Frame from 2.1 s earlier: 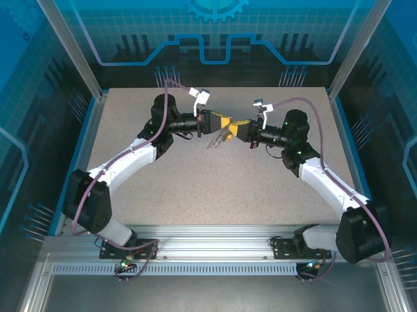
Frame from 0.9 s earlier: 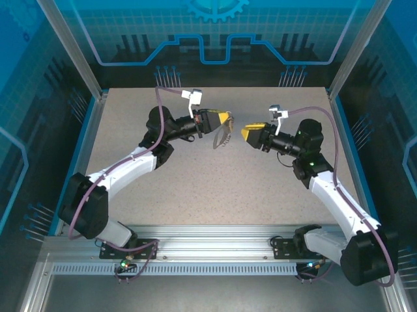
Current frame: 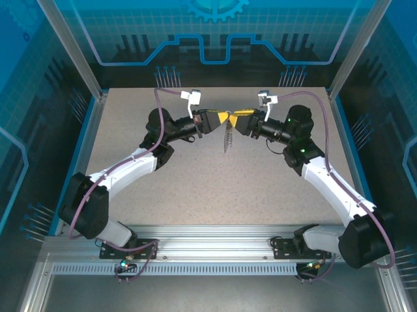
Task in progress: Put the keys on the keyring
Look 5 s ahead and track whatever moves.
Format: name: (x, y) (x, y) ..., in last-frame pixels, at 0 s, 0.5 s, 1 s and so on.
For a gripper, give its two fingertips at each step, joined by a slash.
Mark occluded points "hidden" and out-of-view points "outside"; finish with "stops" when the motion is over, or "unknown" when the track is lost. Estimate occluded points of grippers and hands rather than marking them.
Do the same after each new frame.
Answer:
robot's left gripper: (227, 114)/(227, 115) (227, 114)/(227, 114) (220, 112)/(223, 116) (218, 111)/(221, 117) (221, 120)/(223, 124) (223, 119)/(225, 123) (228, 122)/(229, 124) stops
robot's right gripper: (231, 117)/(235, 114) (230, 113)/(230, 112) (230, 111)/(230, 111) (230, 118)/(230, 118) (230, 121)/(230, 120) (229, 119)/(229, 119) (228, 119)/(228, 119) (228, 120)/(228, 120) (228, 119)/(229, 119) (229, 120)/(229, 119) (240, 124)/(244, 120)

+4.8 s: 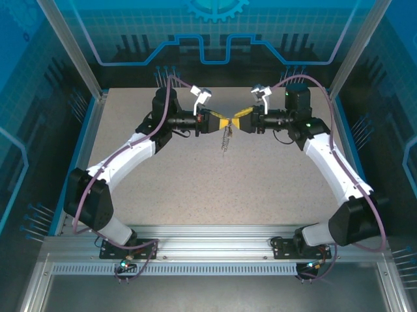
metal keyring plate with rings: (226, 140) (226, 138) (223, 137) (220, 137) (215, 135) (212, 132) (210, 131) (210, 130) (209, 129) (224, 141) (223, 141)
key with yellow tag: (230, 131) (230, 128) (229, 127) (227, 127) (226, 128) (223, 128) (222, 128) (221, 128) (221, 127) (229, 129) (229, 130)
robot's right gripper: (233, 121)/(235, 117) (240, 131)/(245, 128) (230, 134)/(236, 129) (224, 130)/(229, 125) (222, 133)/(222, 133) (216, 135)/(217, 134) (218, 135)/(219, 134) (216, 134)/(216, 134) (215, 134)/(215, 133) (227, 137)/(228, 137) (226, 138)/(227, 138)

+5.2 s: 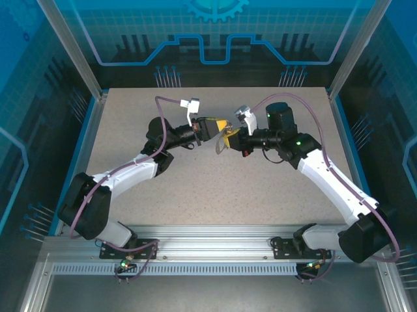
robot's right gripper: (225, 139)/(225, 139) (229, 138)/(230, 137) (229, 135)/(229, 135) (229, 136)/(229, 136) (234, 134)/(234, 133) (233, 132)/(233, 131) (231, 132)/(231, 132) (232, 136)/(232, 135) (223, 140)/(223, 139) (221, 137)/(222, 137) (239, 148)/(245, 143)

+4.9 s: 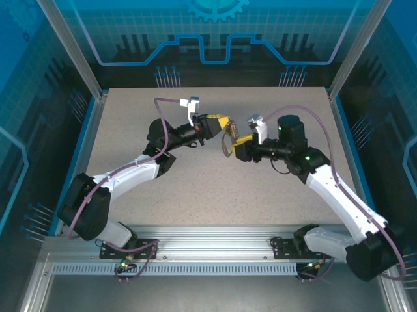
metal keyring plate with rings: (230, 138) (223, 136) (220, 133) (221, 133) (222, 133) (230, 133) (231, 133) stops
key with yellow tag: (233, 129) (227, 123) (226, 122) (224, 121) (223, 120) (229, 121) stops
robot's left gripper: (227, 118)/(227, 119) (223, 112)/(223, 112) (222, 111)/(223, 111) (222, 111)/(222, 111) (222, 110)/(222, 110) (222, 111)/(224, 114) (220, 106)/(222, 111) (222, 113)/(224, 117) (224, 112)/(226, 116) (225, 111)/(226, 114) (228, 112)/(229, 113)
robot's right gripper: (232, 148)/(237, 142) (246, 131)/(252, 128) (230, 112)/(236, 109) (226, 113)/(228, 111) (225, 111)/(226, 111) (231, 110)/(231, 110) (232, 112)/(232, 112) stops

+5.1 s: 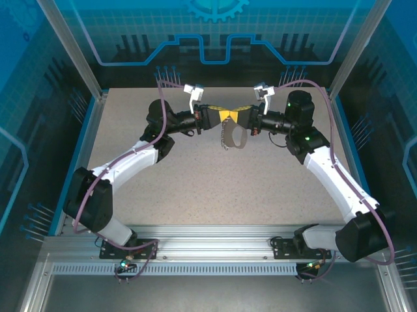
metal keyring plate with rings: (234, 134) (234, 136) (227, 142) (227, 140) (227, 139) (231, 138) stops
key with yellow tag: (229, 123) (230, 127) (234, 131) (234, 130) (234, 129) (237, 126) (240, 123) (239, 124) (238, 124) (238, 124) (241, 123)
robot's right gripper: (231, 113)/(232, 113) (248, 115)/(253, 112) (230, 142)/(236, 138) (236, 137)/(244, 132) (232, 133)/(241, 126) (233, 128)/(237, 125) (238, 128)/(238, 128) (239, 128)/(239, 127) (233, 129)/(234, 129) (237, 129)/(237, 129) (240, 128)/(240, 128)

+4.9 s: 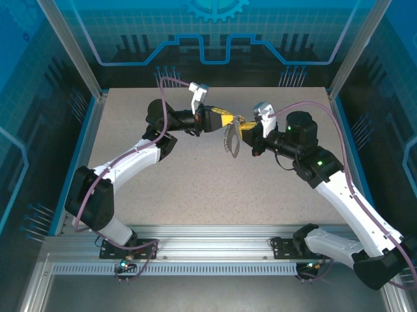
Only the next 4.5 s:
metal keyring plate with rings: (232, 138) (233, 139) (231, 135) (230, 131) (224, 127) (221, 127) (228, 134) (228, 139) (230, 144) (231, 149)
key with yellow tag: (242, 123) (239, 122) (238, 119) (238, 116) (232, 111) (223, 108) hidden hidden hidden (244, 166)
robot's left gripper: (232, 117)/(232, 117) (232, 117)/(232, 117) (232, 117)/(232, 117) (230, 118)/(230, 119) (221, 118)/(222, 122) (209, 114)/(211, 119) (207, 115)/(209, 119) (207, 119)/(209, 122) (205, 121)/(209, 126) (173, 115)/(189, 122)
robot's right gripper: (240, 128)/(241, 128) (237, 127)/(238, 127) (236, 127)/(237, 127) (238, 125)/(238, 125) (232, 118)/(233, 118) (223, 114)/(223, 114) (242, 142)/(242, 142) (245, 157)/(246, 157) (243, 163)/(263, 160) (266, 137)/(290, 138)

